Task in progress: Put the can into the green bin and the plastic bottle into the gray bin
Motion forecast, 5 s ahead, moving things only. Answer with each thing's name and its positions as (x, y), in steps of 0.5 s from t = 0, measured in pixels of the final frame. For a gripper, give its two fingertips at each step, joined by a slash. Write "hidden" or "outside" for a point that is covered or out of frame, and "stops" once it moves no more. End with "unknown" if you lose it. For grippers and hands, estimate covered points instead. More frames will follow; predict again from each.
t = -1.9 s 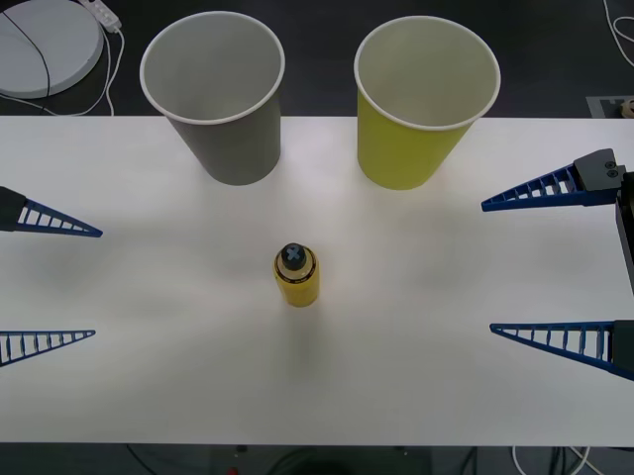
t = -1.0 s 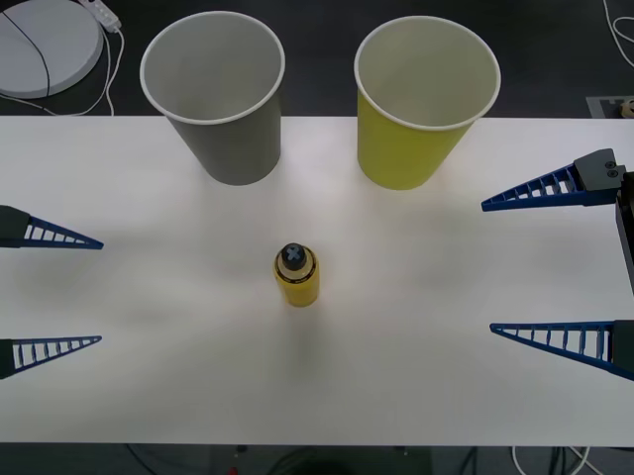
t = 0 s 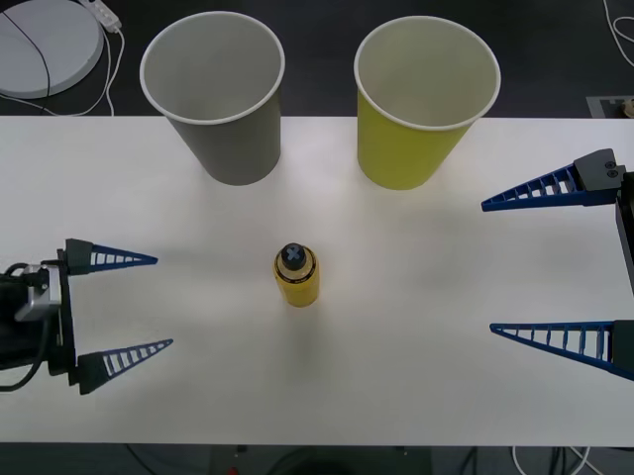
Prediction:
robot's left gripper: (168, 340)/(156, 265) (208, 340)/(192, 268) (227, 336)/(206, 268) (259, 332)/(236, 267) (290, 321)/(263, 257) (311, 311)/(280, 249) (318, 302)/(286, 242) (327, 299)/(295, 240) (332, 294)/(299, 236) (330, 284)/(309, 248) (326, 274)/(317, 259)

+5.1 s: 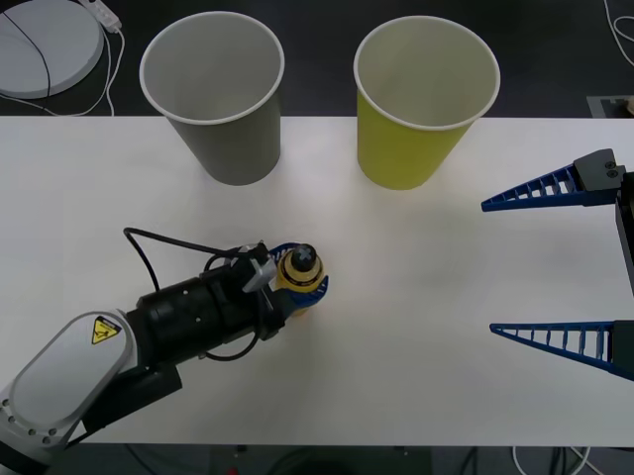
yellow plastic bottle with black cap: (299, 281) (291, 279) (273, 271) (256, 266) (239, 264) (221, 258) (175, 254) (143, 240) (113, 224) (83, 207) (56, 182)
robot's left gripper: (327, 274)/(318, 258) (319, 273)/(310, 257) (302, 263)/(292, 248) (287, 257)/(276, 243) (268, 251)/(256, 238) (252, 243)/(240, 229) (208, 241)/(195, 226) (171, 212)/(157, 199) (138, 202)/(122, 189) (124, 190)/(110, 177) (98, 167)/(84, 153)

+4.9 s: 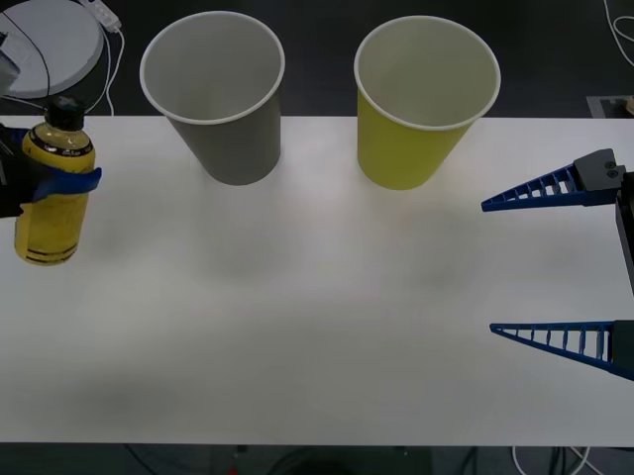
yellow plastic bottle with black cap: (55, 185) (60, 164) (65, 140) (70, 115) (87, 89) (104, 62) (124, 37) (149, 18) (178, 1) (200, 2) (208, 4)
robot's left gripper: (100, 170)/(86, 156) (104, 153)/(91, 138) (113, 137)/(101, 122) (121, 111)/(111, 96) (141, 82)/(130, 69) (160, 55)/(149, 42) (165, 29)/(154, 16) (194, 7)/outside outside outside outside

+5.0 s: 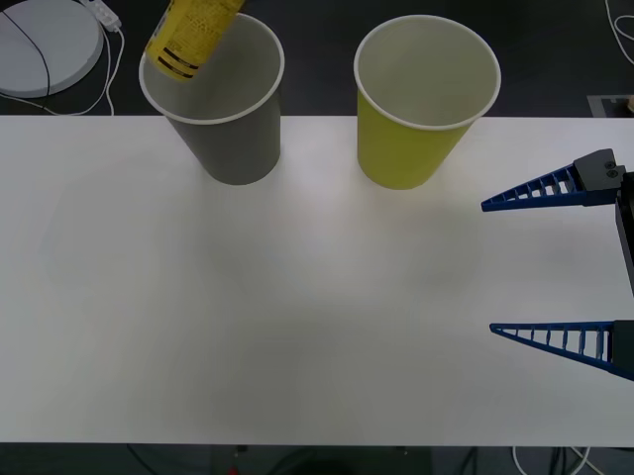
yellow plastic bottle with black cap: (208, 4) (234, 90) (231, 97) stops
robot's left gripper: outside (265, 16)/outside (259, 30)/outside (229, 49)/outside (198, 77)/(165, 18) (174, 106)/(150, 45) (159, 131)/(149, 69) (173, 143)/(165, 81) (177, 173)/(171, 104) (172, 207)/(171, 130) (155, 230)/(162, 146)

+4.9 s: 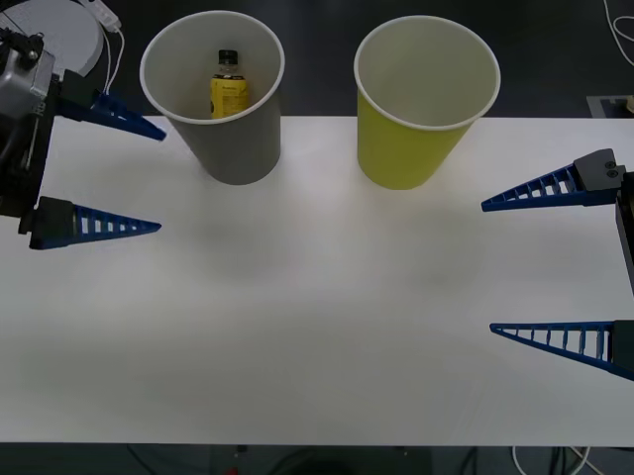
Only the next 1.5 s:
robot's left gripper: (157, 224)/(163, 141) (146, 256)/(155, 165) (142, 304)/(151, 207) (140, 320)/(151, 223)

